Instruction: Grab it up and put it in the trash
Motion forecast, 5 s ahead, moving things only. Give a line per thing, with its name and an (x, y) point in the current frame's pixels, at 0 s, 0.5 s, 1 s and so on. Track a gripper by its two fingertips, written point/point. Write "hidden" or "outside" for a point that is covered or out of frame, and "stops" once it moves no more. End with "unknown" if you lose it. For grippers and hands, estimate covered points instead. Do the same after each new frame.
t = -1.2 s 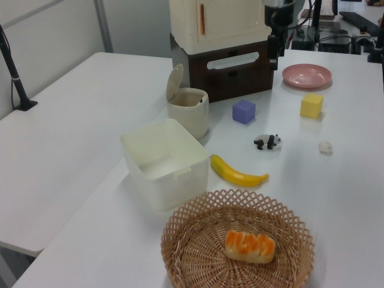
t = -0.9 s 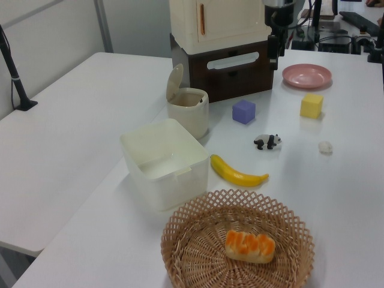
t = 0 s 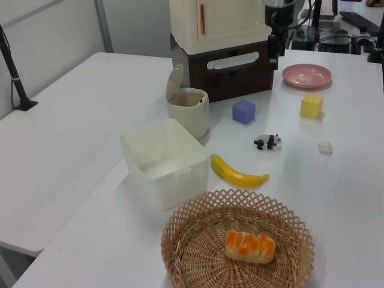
crumpled white paper ball: (325, 147) (325, 147) (325, 147) (325, 147) (325, 147) (325, 147) (325, 147) (325, 147) (325, 147) (325, 147) (320, 140)
gripper: (281, 57)/(274, 70) (281, 57)/(274, 70) (281, 58)/(275, 71) (281, 58)/(275, 70) (281, 63)/(275, 76) (292, 85)/(291, 99) (309, 97)/(310, 112) (321, 110)/(324, 123) (327, 131)/(332, 144) (325, 144)/(329, 153) (324, 147)/(326, 151)

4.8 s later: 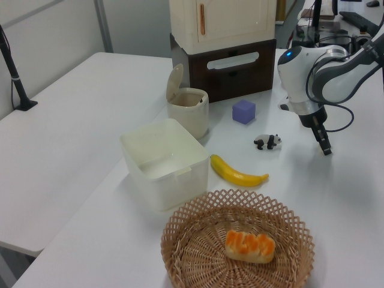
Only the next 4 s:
crumpled white paper ball: (325, 149) (315, 130) (285, 95) (246, 86) (209, 79) (195, 80) hidden hidden hidden
gripper: (326, 148)/(328, 154) (318, 133)/(319, 137) (287, 97)/(288, 100) (247, 85)/(246, 88) (206, 81)/(204, 84) (195, 83)/(190, 87) (198, 75)/(184, 86) (235, 60)/(221, 72) (273, 55)/(263, 67)

